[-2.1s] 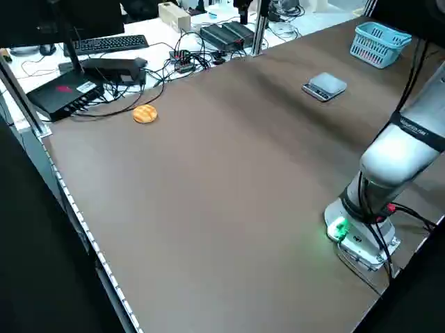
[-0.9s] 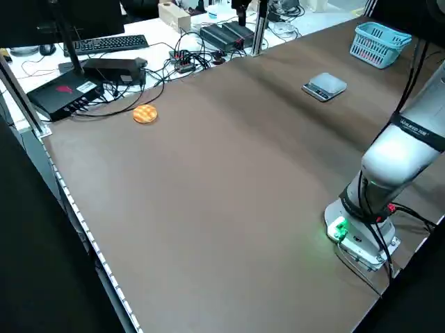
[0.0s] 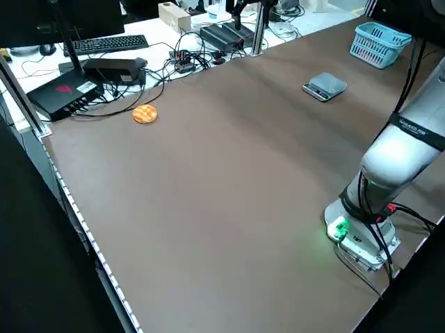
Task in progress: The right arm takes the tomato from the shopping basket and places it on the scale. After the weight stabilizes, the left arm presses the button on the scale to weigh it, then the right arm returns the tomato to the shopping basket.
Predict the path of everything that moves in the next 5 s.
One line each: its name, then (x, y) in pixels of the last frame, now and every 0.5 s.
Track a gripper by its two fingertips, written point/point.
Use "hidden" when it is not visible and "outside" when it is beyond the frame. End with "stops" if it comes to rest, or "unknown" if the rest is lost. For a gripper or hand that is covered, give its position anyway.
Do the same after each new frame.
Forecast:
left gripper: (238, 29)/(266, 28) (239, 28)/(269, 28) (241, 27)/(271, 28) (241, 29)/(269, 32) (242, 31)/(267, 35) (244, 32)/(266, 38) (253, 31)/(273, 37) (262, 30)/(280, 36) (268, 30)/(282, 36) (271, 32)/(280, 36) (274, 34)/(278, 36)
right gripper: outside outside (371, 29)/(376, 33) (369, 32)/(375, 36) (368, 34)/(374, 39) stops

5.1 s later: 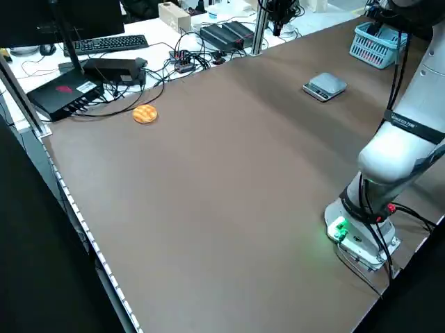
red tomato: hidden hidden hidden (378, 13) (364, 22) (353, 38) (343, 55) (336, 67) (335, 70) stops
left gripper: (275, 35)/(277, 36) (275, 34)/(277, 36) (275, 34)/(277, 36) (275, 34)/(277, 35) (275, 34)/(277, 35) (285, 43)/(287, 44) (295, 51)/(297, 52) (302, 58)/(304, 59) (304, 63)/(306, 64) (307, 67)/(309, 68) (311, 71)/(313, 72)
right gripper: (368, 37)/(373, 41) (372, 27)/(376, 30) (376, 16)/(380, 19) (377, 8)/(380, 11) (362, 16)/(366, 19) (352, 33)/(355, 36) (341, 50)/(345, 53) (334, 62)/(338, 65) (334, 64)/(337, 68) (334, 66)/(337, 69) outside

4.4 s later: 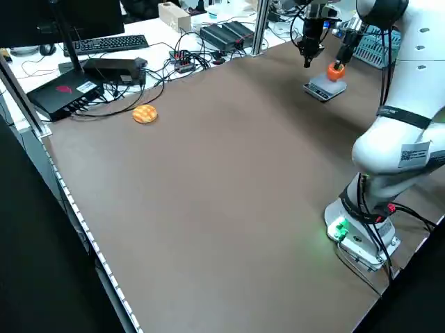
left gripper: (306, 67)/(308, 67) (310, 70)/(313, 71) (315, 74)/(317, 74) (319, 77)/(321, 78) (323, 84)/(325, 85) (321, 88)/(323, 89) (318, 91)/(321, 92) stops

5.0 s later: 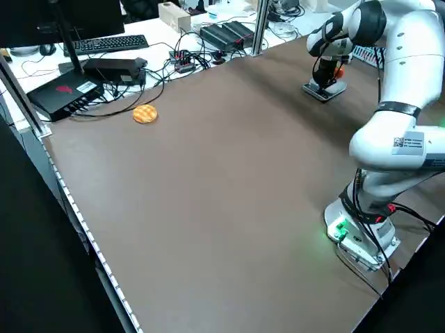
left gripper: (318, 93)/(321, 94) (318, 93)/(321, 94) (318, 93)/(321, 93) (318, 92)/(321, 93) (318, 90)/(320, 91) (315, 80)/(318, 82) (307, 69)/(314, 72) (287, 54)/(302, 59) (268, 41)/(290, 46) (256, 37)/(280, 40) (245, 34)/(270, 33)
right gripper: outside outside outside outside outside outside outside outside (350, 41)/(355, 45) (345, 51)/(350, 54) (339, 60)/(345, 64)

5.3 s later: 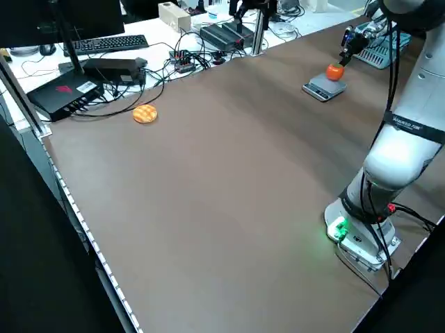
red tomato: (335, 71) (335, 71) (335, 71) (335, 71) (335, 71) (334, 71) (335, 69) (338, 58) (341, 47) (353, 34) (372, 19)
left gripper: (239, 33)/(265, 30) (244, 25)/(265, 20) (248, 19)/(265, 12) (251, 21)/(269, 14) stops
right gripper: (336, 65)/(343, 69) (336, 66)/(343, 70) (336, 67)/(343, 72) (335, 67)/(342, 72) (334, 67)/(341, 72) (334, 67)/(341, 72) (335, 64)/(342, 69) (339, 53)/(345, 58) (342, 42)/(348, 47) (354, 30)/(359, 34) (371, 16)/(375, 20)

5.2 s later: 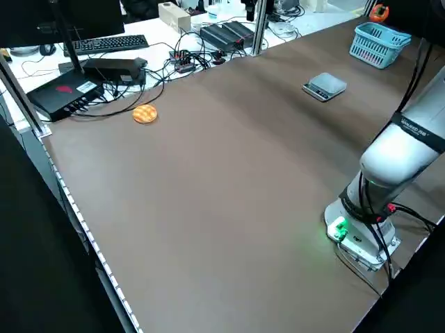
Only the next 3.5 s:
red tomato: (379, 13) (379, 23) (380, 32) (380, 40) (379, 43) stops
right gripper: (378, 10)/(382, 14) (378, 19)/(382, 22) (378, 28)/(382, 31) (378, 35)/(382, 38) (378, 36)/(383, 40) (378, 37)/(384, 41) outside outside

